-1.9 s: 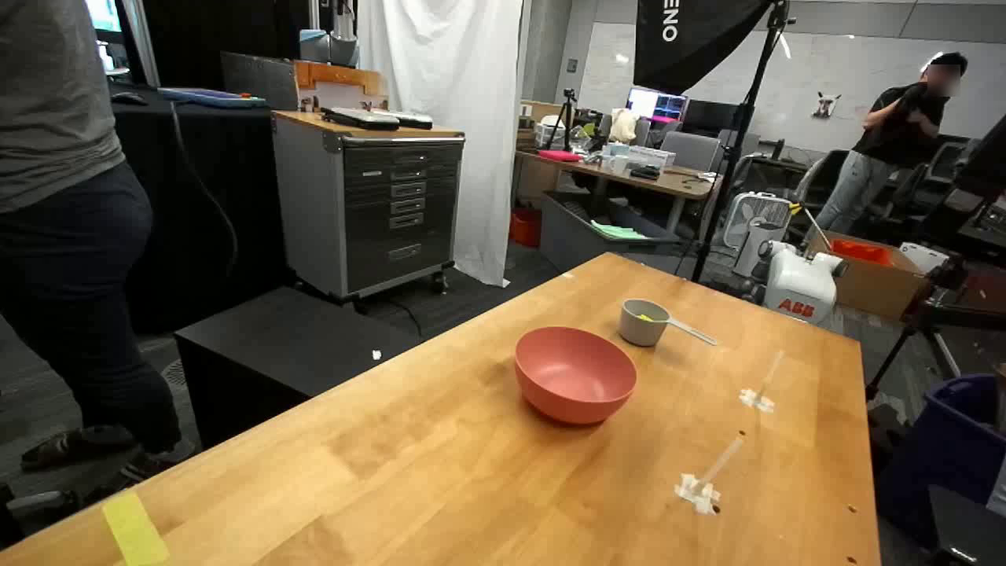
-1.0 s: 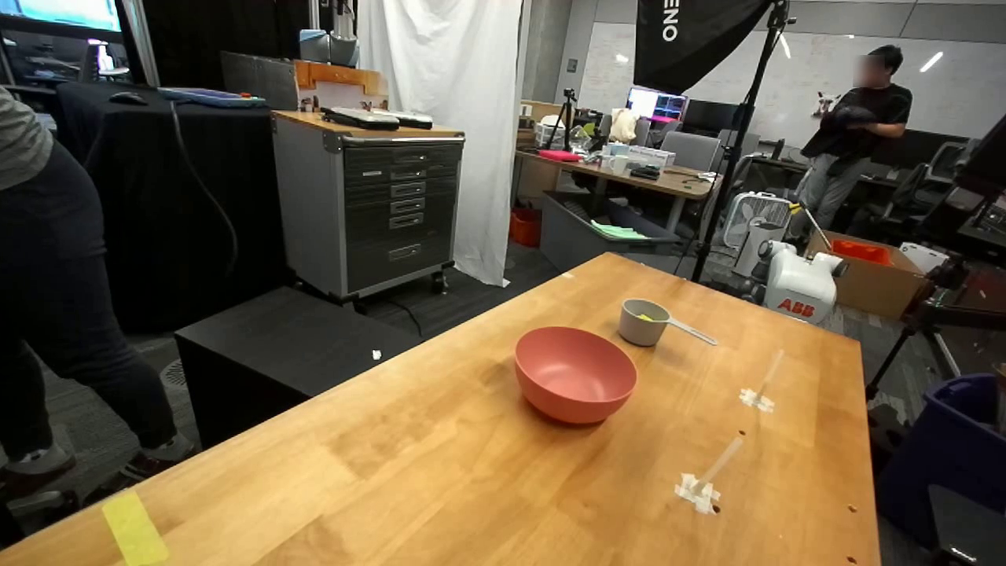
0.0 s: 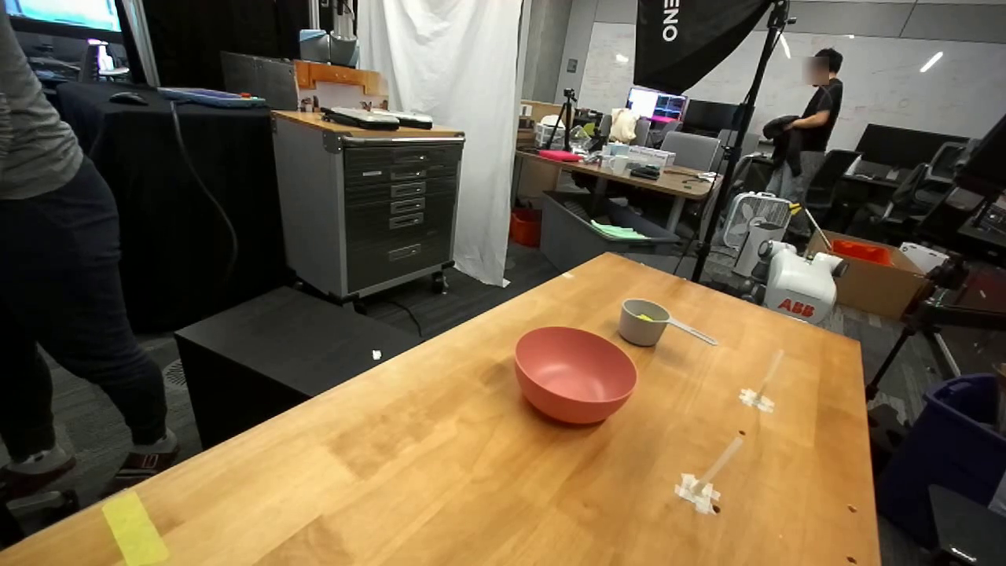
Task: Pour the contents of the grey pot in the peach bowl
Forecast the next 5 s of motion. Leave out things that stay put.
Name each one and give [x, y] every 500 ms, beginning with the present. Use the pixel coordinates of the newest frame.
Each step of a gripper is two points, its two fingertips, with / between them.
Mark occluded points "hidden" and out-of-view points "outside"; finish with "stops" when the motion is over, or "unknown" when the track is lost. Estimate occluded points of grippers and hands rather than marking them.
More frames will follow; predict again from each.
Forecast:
gripper: [943, 220]/[932, 233] [939, 215]/[927, 227] [922, 170]/[900, 172] [888, 102]/[858, 96] [889, 41]/[858, 26] [886, 47]/[855, 33] [849, 56]/[811, 47] [776, 119]/[740, 114] [754, 165]/[725, 165] [745, 194]/[718, 197] [734, 227]/[707, 235]

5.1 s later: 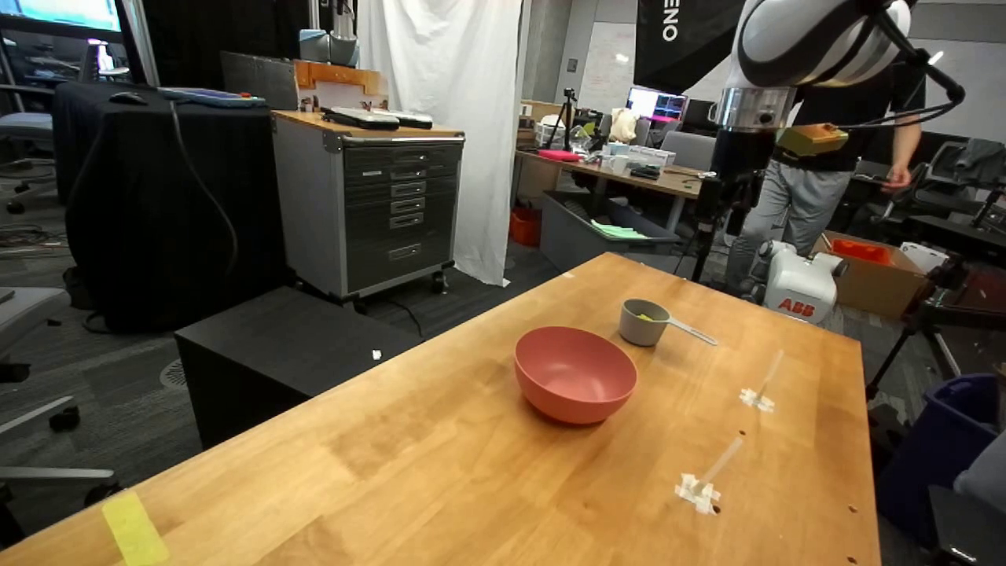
gripper: [732, 236]/[706, 246] [726, 265]/[703, 280] [735, 294]/[717, 316] [732, 304]/[716, 326] [716, 309]/[699, 331] [711, 315]/[694, 337] [705, 317]/[688, 339] [699, 334]/[688, 348] [694, 338]/[690, 345] [696, 327]/[684, 344] [691, 334]/[687, 340]

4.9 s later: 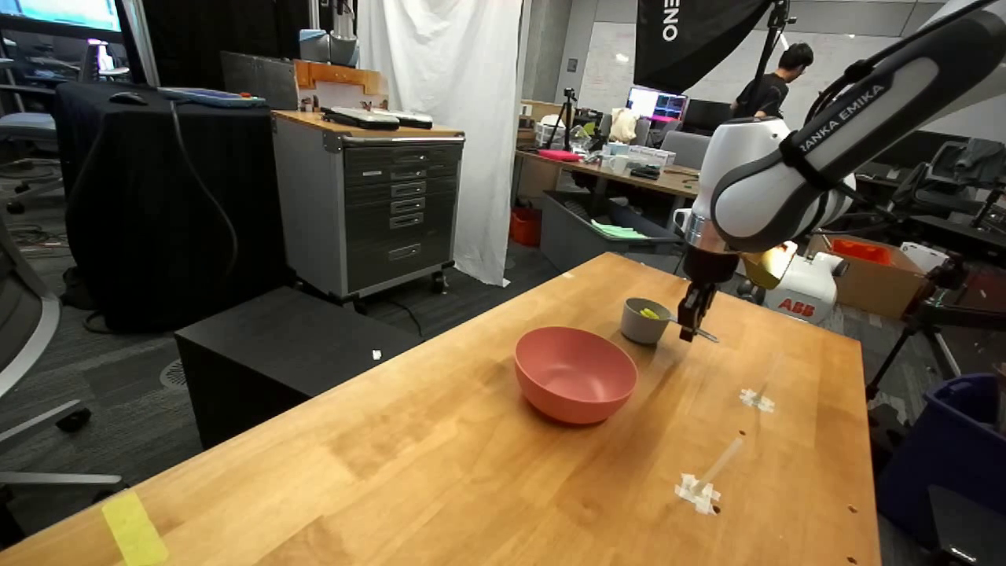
grey pot with handle: [651, 321] [651, 320] [653, 312] [656, 308] [646, 312] [640, 325] [637, 341] [634, 338] [636, 329] stops
yellow and white discs: [646, 319] [646, 320] [647, 312] [650, 308] [639, 312] [634, 324] [629, 339] [626, 338] [628, 327] stops
gripper: [691, 334]/[687, 340] [691, 334]/[687, 339] [694, 323]/[690, 328] [701, 320]/[698, 326] [690, 324]/[686, 331] [687, 332]/[683, 341] [683, 349]/[680, 359] stops

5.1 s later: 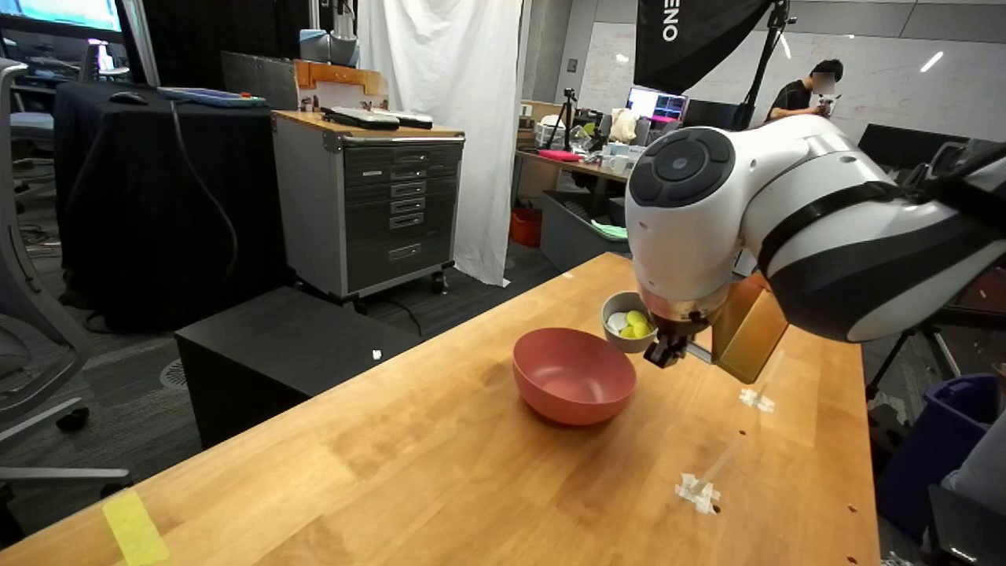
grey pot with handle: [637, 324] [635, 318] [638, 304] hidden hidden hidden hidden [621, 280] stops
yellow and white discs: [630, 325] [627, 321] [630, 308] hidden hidden hidden hidden hidden hidden [610, 284] [610, 287]
gripper: [686, 342]/[678, 353] [685, 340]/[676, 351] [690, 326]/[681, 337] [693, 329]/[684, 341] [686, 334]/[677, 347] [673, 310]/[664, 323] [677, 305]/[669, 317] [675, 303]/[667, 315] [670, 297]/[662, 309] stops

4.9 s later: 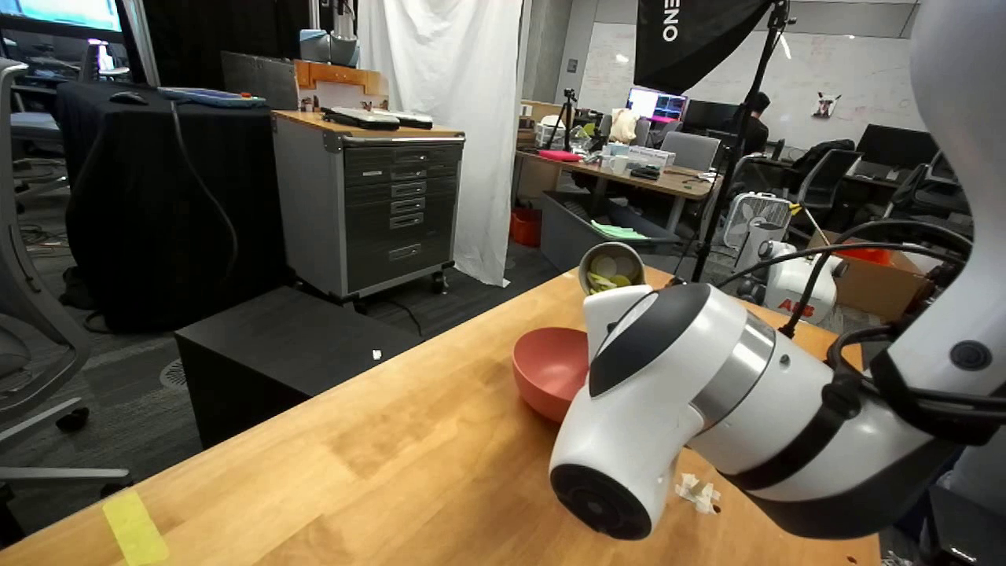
grey pot with handle: [618, 275] [619, 277] [621, 278] [623, 277] [626, 274] [629, 268] [632, 262] [632, 259] [632, 256] [632, 251] [635, 241]
yellow and white discs: [610, 286] [610, 289] [610, 292] [603, 318] [582, 362] [567, 382] stops
gripper: [672, 292]/[664, 303] [675, 291]/[667, 303] [676, 292]/[669, 303] [679, 290]/[672, 301] [684, 286]/[676, 296] [686, 278]/[679, 289] [691, 274]/[683, 284] [693, 270]/[685, 280] [693, 264]/[685, 274] stops

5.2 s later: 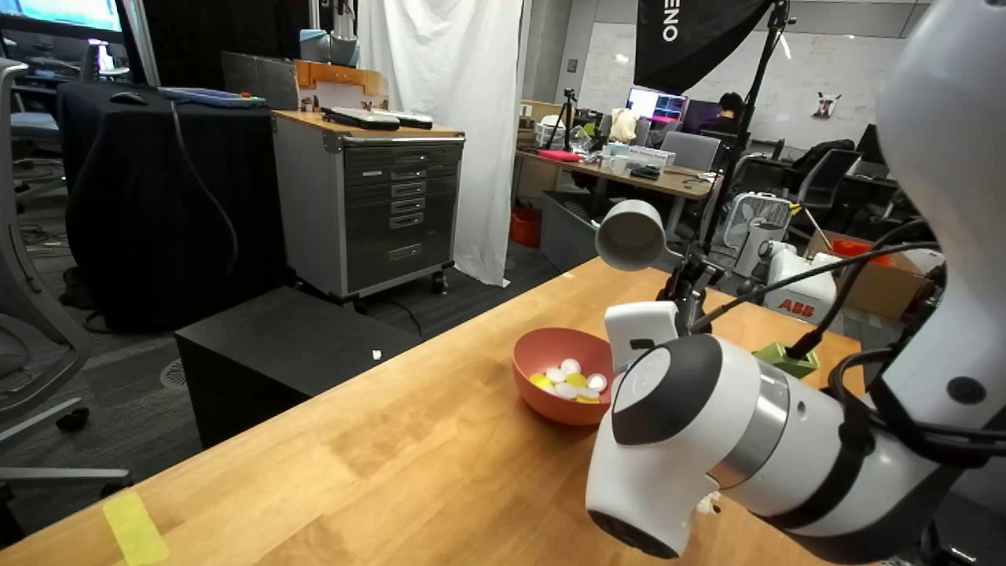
grey pot with handle: [637, 237] [644, 237] [652, 237] [658, 242] [662, 254] [666, 266] [669, 260] [668, 251] [660, 259] [652, 268] [646, 274]
gripper: [695, 252]/[686, 263] [699, 241]/[690, 253] [697, 245]/[688, 257] [705, 264]/[698, 276] [717, 281]/[710, 291] [715, 282]/[709, 291] [718, 272]/[712, 279] [715, 267]/[708, 271] [710, 274]/[703, 279] [697, 284]/[690, 288] [690, 296]/[683, 300]

